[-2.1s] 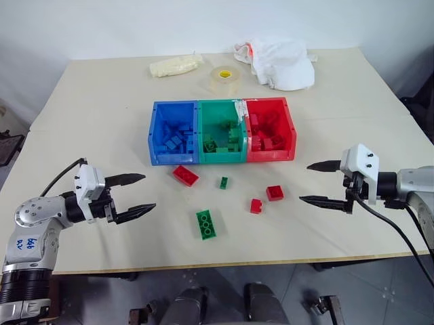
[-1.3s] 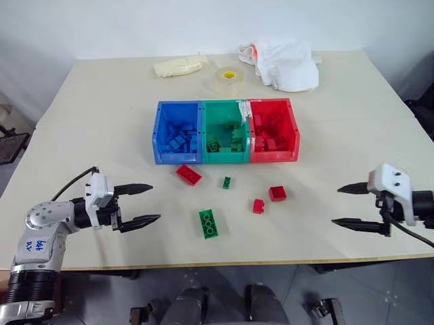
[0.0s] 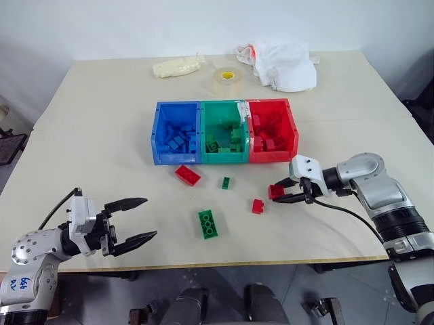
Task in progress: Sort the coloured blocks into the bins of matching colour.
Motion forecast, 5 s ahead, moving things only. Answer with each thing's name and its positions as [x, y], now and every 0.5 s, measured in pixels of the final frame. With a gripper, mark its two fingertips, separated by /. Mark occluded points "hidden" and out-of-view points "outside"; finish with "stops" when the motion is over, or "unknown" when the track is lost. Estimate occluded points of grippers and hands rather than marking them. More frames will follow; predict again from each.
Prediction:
square red block: [276, 192] [269, 163] [262, 137] [266, 132] [268, 133] [269, 133] hidden hidden hidden [264, 132] [266, 133]
small red block: [258, 207] [255, 206] [252, 205] [255, 206] [256, 206] [256, 206] [260, 179] [267, 133] [265, 132] [258, 134] [258, 135]
left gripper: [148, 200]/[157, 232] [150, 189]/[160, 221] [154, 181]/[163, 212] [151, 182]/[159, 213] [149, 186]/[157, 216] [152, 191]/[161, 222] [153, 190]/[163, 221] [153, 184]/[163, 215] [154, 183]/[164, 213] [155, 182]/[164, 212] [155, 188]/[163, 220]
right gripper: [274, 185]/[272, 200] [272, 151]/[266, 172] [272, 118]/[262, 145] [304, 165]/[301, 197] [299, 188]/[298, 220] [265, 192]/[263, 220] [258, 169]/[253, 190] [267, 125]/[258, 140] [292, 140]/[284, 163] [317, 175]/[313, 204] [287, 189]/[288, 222]

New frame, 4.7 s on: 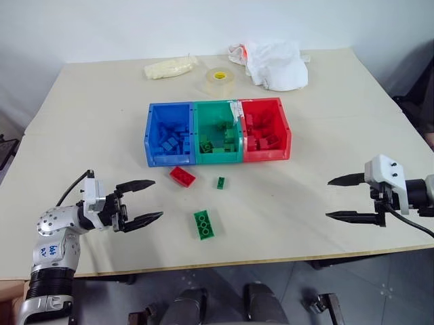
large green block: [204, 225] [206, 225] [205, 225] [205, 228] [203, 225] [212, 152] [206, 127] [207, 126] [210, 126] stops
left gripper: [155, 182]/[163, 213] [154, 192]/[162, 224] [151, 196]/[161, 229] [149, 195]/[160, 227] [149, 190]/[161, 221] [152, 187]/[163, 218] [154, 183]/[164, 215] [154, 181]/[163, 213] [153, 179]/[162, 210] [152, 181]/[161, 213] [149, 190]/[160, 223]
right gripper: [328, 183]/[325, 215] [259, 193]/[263, 226] [210, 201]/[217, 235] [195, 210]/[204, 240] [195, 213]/[201, 231] [214, 139]/[208, 155] [222, 104]/[210, 129] [246, 126]/[236, 154] [275, 158]/[269, 188] [268, 176]/[263, 205] [213, 172]/[206, 196]

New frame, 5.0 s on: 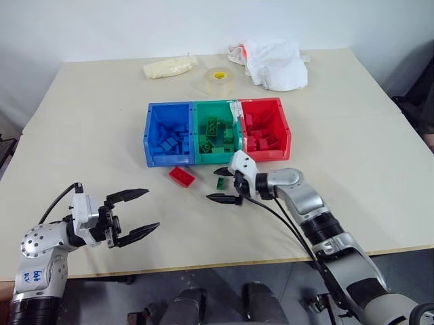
square red block: [264, 132] hidden hidden hidden [262, 132] [266, 133] [271, 134] stops
small red block: [256, 135] hidden hidden [254, 135] [255, 135] [259, 135] [264, 136] stops
large green block: [212, 127] [211, 127] [211, 127] [209, 127] [210, 127] [214, 127] [218, 127] [220, 127] [221, 127] [221, 127] hidden
small green block: [220, 183] [220, 159] [219, 132] [218, 132] [219, 133] [223, 134] [227, 134] [229, 134] [230, 134] [230, 134] hidden
long red block: [182, 177] [181, 177] [180, 177] [179, 177] [180, 177] [184, 176] [188, 176] [189, 175] [191, 175] [194, 176] [218, 159]
left gripper: [149, 190]/[160, 223] [148, 187]/[160, 220] [149, 185]/[160, 217] [149, 184]/[161, 216] [137, 191]/[153, 220] [134, 191]/[155, 216] [134, 189]/[160, 210] [161, 177]/[185, 194] [179, 170]/[201, 187] [186, 167]/[207, 182] [211, 143]/[233, 158]
right gripper: [213, 172]/[206, 196] [216, 150]/[210, 168] [218, 119]/[208, 138] [228, 113]/[216, 140] [273, 153]/[270, 182] [285, 164]/[284, 192] [286, 164]/[286, 193] [288, 165]/[286, 194] [289, 166]/[285, 195] [289, 166]/[284, 196] [300, 165]/[292, 194]

